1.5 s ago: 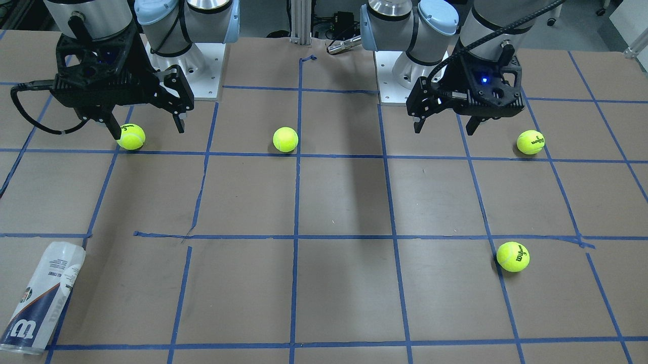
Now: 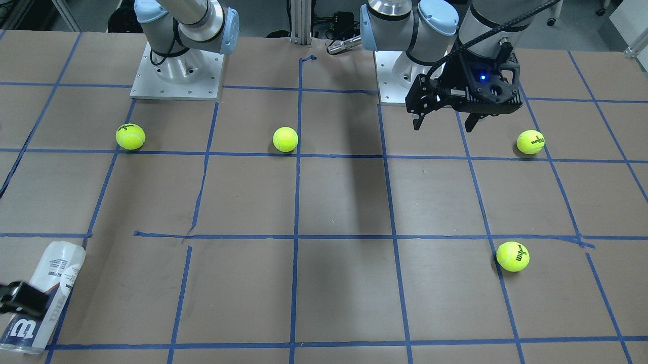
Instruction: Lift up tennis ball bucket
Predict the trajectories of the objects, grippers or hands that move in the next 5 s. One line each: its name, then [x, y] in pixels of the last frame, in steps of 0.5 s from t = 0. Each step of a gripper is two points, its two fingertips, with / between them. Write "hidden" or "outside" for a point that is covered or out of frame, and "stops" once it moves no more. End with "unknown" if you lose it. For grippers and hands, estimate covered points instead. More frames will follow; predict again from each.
clear tennis ball can with white and blue label: [44, 297] [44, 297] [44, 297] [74, 289] [134, 272] [194, 256] [255, 249] [289, 246] [310, 244] [327, 240] [328, 231]
robot's left gripper: [464, 132]/[417, 130] [463, 131]/[417, 130] [464, 128]/[417, 127] [467, 127]/[421, 126] [467, 126]/[421, 126] [470, 126]/[423, 126] [490, 127]/[444, 128] [502, 127]/[456, 129] stops
robot's right gripper: [41, 314]/outside [22, 338]/outside [40, 349]/outside [47, 348]/[7, 344] [70, 333]/[29, 336] [208, 292]/[171, 308] [305, 260]/[278, 284] [346, 249]/[338, 278] [365, 233]/[365, 261] [367, 219]/[369, 254] [322, 220]/[312, 261]

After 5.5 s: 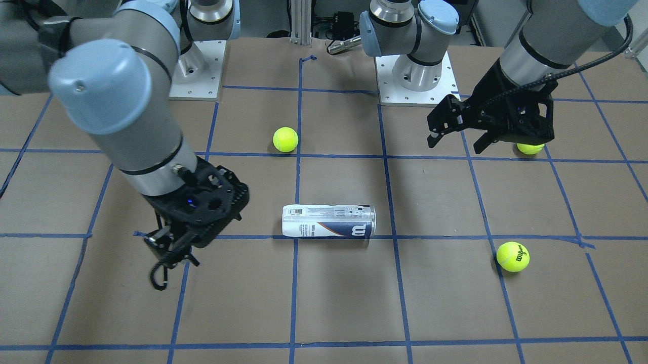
clear tennis ball can with white and blue label: [328, 221] [328, 224] [328, 224] [328, 224] [328, 224] [328, 225] [334, 228] [340, 232] [346, 238] [353, 249] [359, 261]
robot's left gripper: [472, 152]/[431, 147] [438, 196]/[402, 188] [406, 230]/[376, 222] [385, 244]/[359, 237] [373, 236]/[349, 230] [368, 227]/[343, 221] [363, 223]/[340, 218] [351, 229]/[344, 229] [358, 240]/[357, 241] [383, 259]/[381, 259] [360, 268]/[358, 267]
robot's right gripper: [239, 218]/[202, 259] [151, 202]/[93, 230] [144, 182]/[86, 189] [153, 150]/[99, 149] [162, 132]/[106, 133] [165, 131]/[110, 132] stops

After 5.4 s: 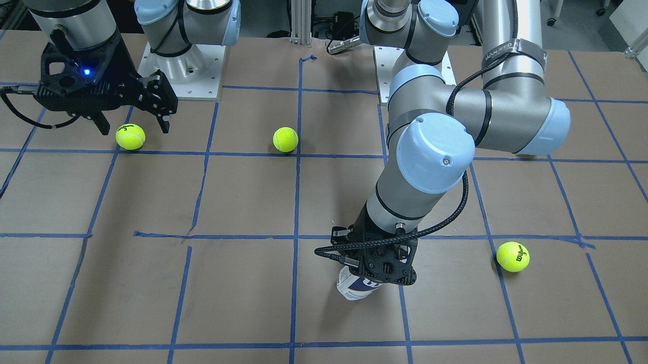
clear tennis ball can with white and blue label: [364, 270] [362, 266] [364, 265] [370, 267] [367, 259] [362, 251] [361, 248] stops
robot's left gripper: [355, 265]/[353, 265] [352, 262]/[351, 261] [350, 259]/[345, 258] [368, 254]/[331, 247] [371, 252]/[336, 246] [355, 242]/[354, 242] [358, 238]/[356, 238] [370, 240]/[343, 236] [383, 228]/[337, 221] [420, 187]/[367, 181] [472, 161]/[421, 158]

